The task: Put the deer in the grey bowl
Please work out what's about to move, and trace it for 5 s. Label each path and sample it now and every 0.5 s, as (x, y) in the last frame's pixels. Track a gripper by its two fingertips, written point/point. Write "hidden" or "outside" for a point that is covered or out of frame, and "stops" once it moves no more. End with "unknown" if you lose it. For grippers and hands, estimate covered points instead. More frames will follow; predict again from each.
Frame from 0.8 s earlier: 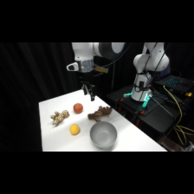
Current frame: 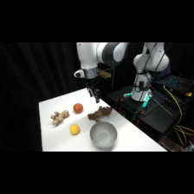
brown plush deer: (100, 113) (100, 114) (100, 114) (99, 114) (96, 109) (92, 104) (93, 108) (96, 124) (98, 135) (100, 139) (102, 142)
robot gripper: (91, 96)/(98, 102) (95, 102)/(100, 107) (99, 107)/(103, 112) (102, 112)/(105, 116) (100, 107)/(103, 110) (98, 102)/(100, 104) (102, 104)/(104, 106) (103, 119)/(106, 121) (104, 128)/(107, 131) (101, 125)/(108, 131) (98, 119)/(110, 129)

